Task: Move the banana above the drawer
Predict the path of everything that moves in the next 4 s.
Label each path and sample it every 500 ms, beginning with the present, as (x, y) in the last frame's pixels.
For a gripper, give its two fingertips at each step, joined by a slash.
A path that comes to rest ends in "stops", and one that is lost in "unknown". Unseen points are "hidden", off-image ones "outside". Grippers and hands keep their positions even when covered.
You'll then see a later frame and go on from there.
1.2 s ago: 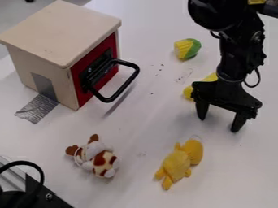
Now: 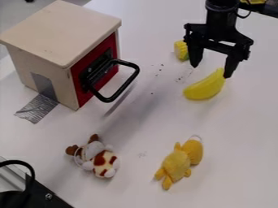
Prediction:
yellow toy banana: (206, 86) (199, 78) (192, 70) (176, 60) (121, 44) (79, 39) (65, 39) (59, 37) (58, 35)
black robot gripper: (194, 67)/(226, 78) (186, 68)/(215, 78) (179, 70)/(203, 79) (162, 67)/(183, 76) (113, 50)/(132, 58) (70, 44)/(90, 52) (56, 44)/(75, 52) (49, 42)/(71, 52) (47, 40)/(73, 51)

